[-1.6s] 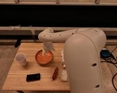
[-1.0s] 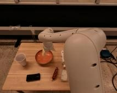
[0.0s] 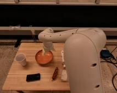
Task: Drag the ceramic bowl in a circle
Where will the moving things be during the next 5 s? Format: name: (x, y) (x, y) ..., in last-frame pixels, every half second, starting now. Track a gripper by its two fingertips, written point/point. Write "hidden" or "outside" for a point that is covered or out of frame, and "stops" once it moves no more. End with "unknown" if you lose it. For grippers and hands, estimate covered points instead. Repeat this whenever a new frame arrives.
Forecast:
orange ceramic bowl: (44, 57) (44, 57) (44, 57) (44, 57) (44, 57) (44, 57) (45, 58) (48, 55) (47, 52) (42, 52) (41, 55)
robot's right gripper: (43, 56)/(54, 51) (43, 56)/(54, 51) (44, 56)/(55, 52) (45, 57)/(55, 53) (46, 57)/(55, 54) (49, 57)/(54, 55) (53, 55)/(53, 55) (55, 52)/(55, 52) (53, 49)/(54, 49) (48, 48)/(49, 48) (47, 51)/(48, 51)

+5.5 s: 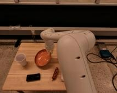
orange ceramic bowl: (43, 58) (46, 56) (49, 53) (49, 52) (43, 52) (40, 55) (42, 58) (46, 58) stops
robot's right gripper: (50, 54)/(51, 54) (55, 54)/(55, 54) (59, 52)/(60, 51) (56, 49)/(56, 49) (49, 48)/(50, 48) (45, 51)/(46, 51) (49, 55)/(50, 54) (52, 53)/(53, 53) (49, 54)/(56, 52) (47, 56)/(57, 53) (47, 56)/(57, 53)

